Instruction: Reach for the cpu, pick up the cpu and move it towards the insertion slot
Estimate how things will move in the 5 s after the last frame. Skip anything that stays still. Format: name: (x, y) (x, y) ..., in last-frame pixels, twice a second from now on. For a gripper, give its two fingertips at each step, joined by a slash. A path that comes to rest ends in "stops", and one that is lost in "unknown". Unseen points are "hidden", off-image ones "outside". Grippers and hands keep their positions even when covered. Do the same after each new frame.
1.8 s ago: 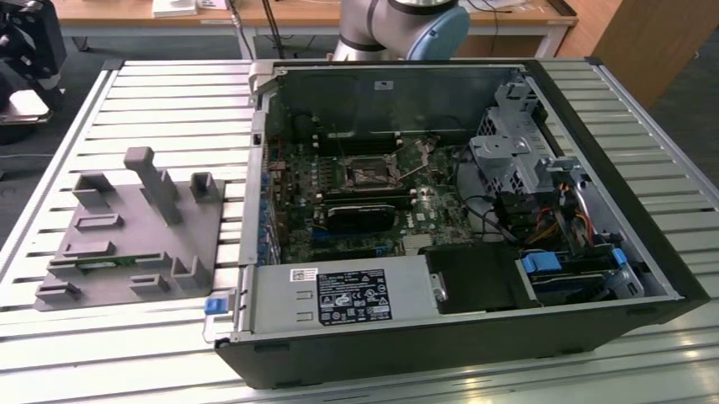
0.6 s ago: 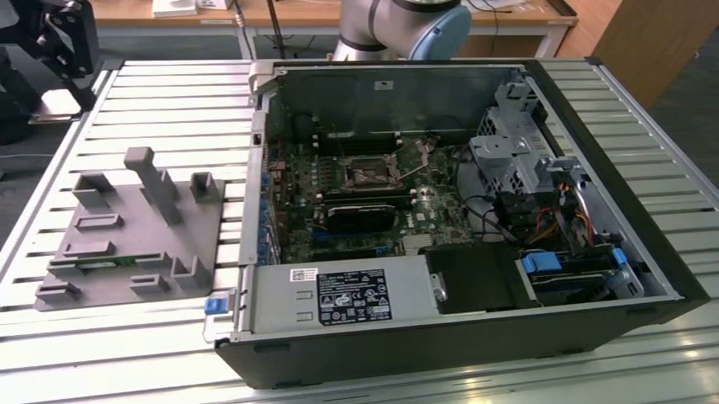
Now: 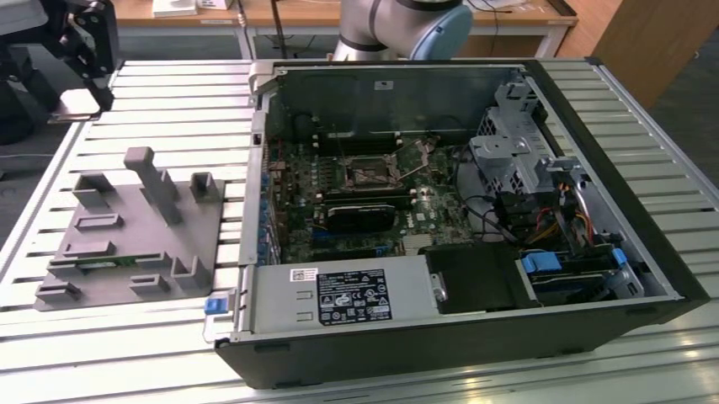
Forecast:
silver square CPU: (76, 105) (92, 104) (108, 104) (128, 103) (149, 103) (169, 103) (188, 102) (205, 101) (220, 100) (233, 100) (246, 99)
black two-finger gripper: (52, 108)/(107, 104) (67, 107)/(121, 104) (83, 107)/(136, 104) (103, 106)/(156, 104) (126, 105)/(178, 103) (146, 105)/(196, 103) (164, 104)/(215, 102) (182, 104)/(232, 102) (197, 104)/(247, 102) (210, 103)/(260, 101) (222, 102)/(271, 100)

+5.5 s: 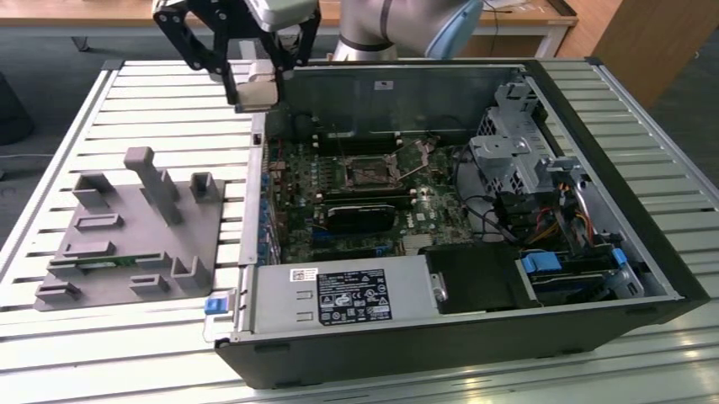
silver square CPU: (256, 97) (271, 92) (283, 87) (292, 83) (300, 81) (309, 79) (317, 76) (326, 74) (335, 72) (345, 71) (355, 70)
black two-finger gripper: (234, 100)/(281, 98) (248, 95)/(295, 93) (261, 91)/(307, 89) (270, 87)/(316, 85) (278, 84)/(324, 82) (287, 81)/(332, 80) (296, 79)/(340, 78) (304, 76)/(348, 75) (314, 75)/(358, 74) (324, 74)/(368, 73) (334, 73)/(377, 72)

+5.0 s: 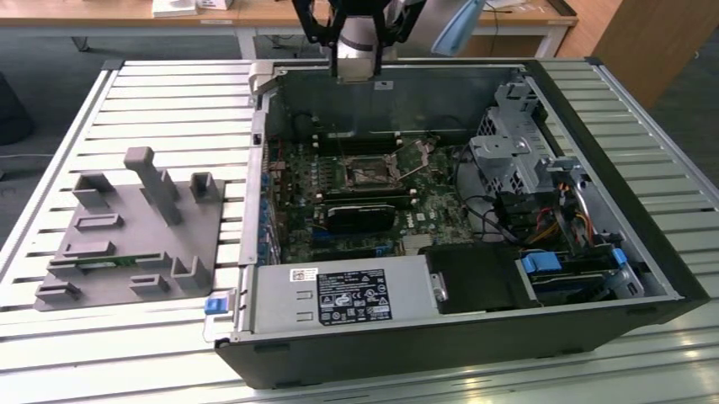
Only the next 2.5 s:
silver square CPU: (355, 70) (361, 68) (367, 66) (371, 63) (374, 61) (378, 59)
black two-finger gripper: (334, 73)/(377, 72) (340, 71)/(384, 70) (346, 69)/(389, 68) (350, 66)/(393, 66) (354, 64)/(396, 63) (358, 61)/(399, 61)

